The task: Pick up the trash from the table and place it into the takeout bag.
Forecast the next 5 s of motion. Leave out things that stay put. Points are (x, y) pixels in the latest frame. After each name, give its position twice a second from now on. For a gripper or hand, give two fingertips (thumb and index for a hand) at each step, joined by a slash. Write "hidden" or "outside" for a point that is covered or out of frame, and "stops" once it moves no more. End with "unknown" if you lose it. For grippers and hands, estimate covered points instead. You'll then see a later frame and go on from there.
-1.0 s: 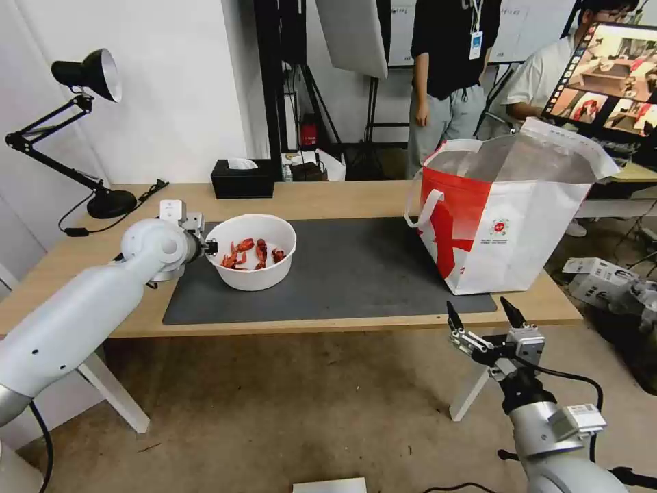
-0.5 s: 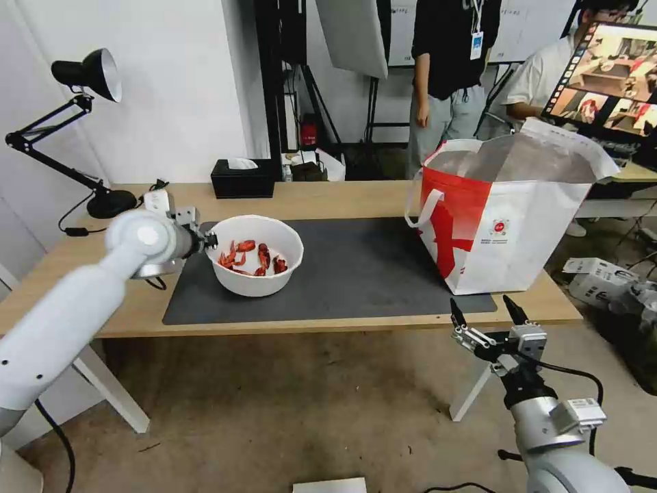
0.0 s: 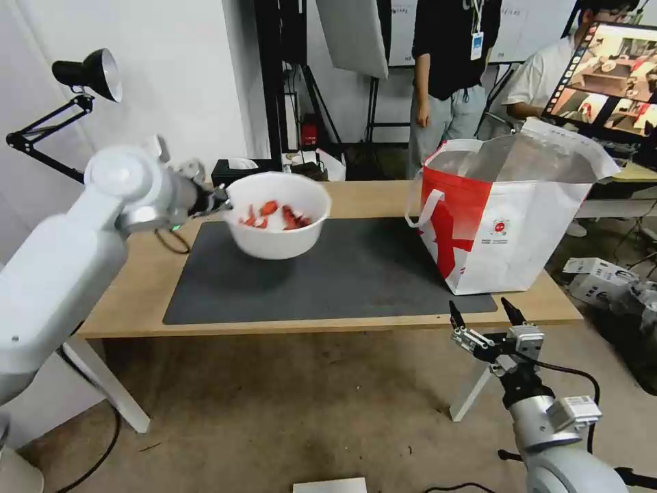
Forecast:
white plastic bowl with crayfish shells: (277, 215) (374, 168) (470, 120) (508, 119) (515, 140) (500, 174) (487, 187) hidden hidden hidden hidden
human hand on the left: (429, 118)/(425, 127) outside outside outside outside outside outside outside outside (449, 105)/(444, 112) (450, 105)/(445, 113)
robot's left gripper: (234, 203)/(234, 203) (336, 121)/(336, 121) (412, 100)/(413, 100) (450, 88)/(450, 88) (462, 120)/(463, 120) (452, 128)/(478, 129) (440, 129)/(492, 130) (430, 125)/(484, 123) (258, 148)/(307, 148) (154, 264)/(211, 262) (158, 305)/(217, 299)
robot's right gripper: (504, 300)/(452, 303) (504, 299)/(452, 302) (500, 295)/(448, 297) (498, 298)/(447, 299) (500, 300)/(449, 300) (500, 300)/(449, 299) (500, 300)/(449, 298) (496, 297)/(446, 295) (501, 288)/(451, 288) (515, 284)/(462, 282) (525, 285)/(469, 285)

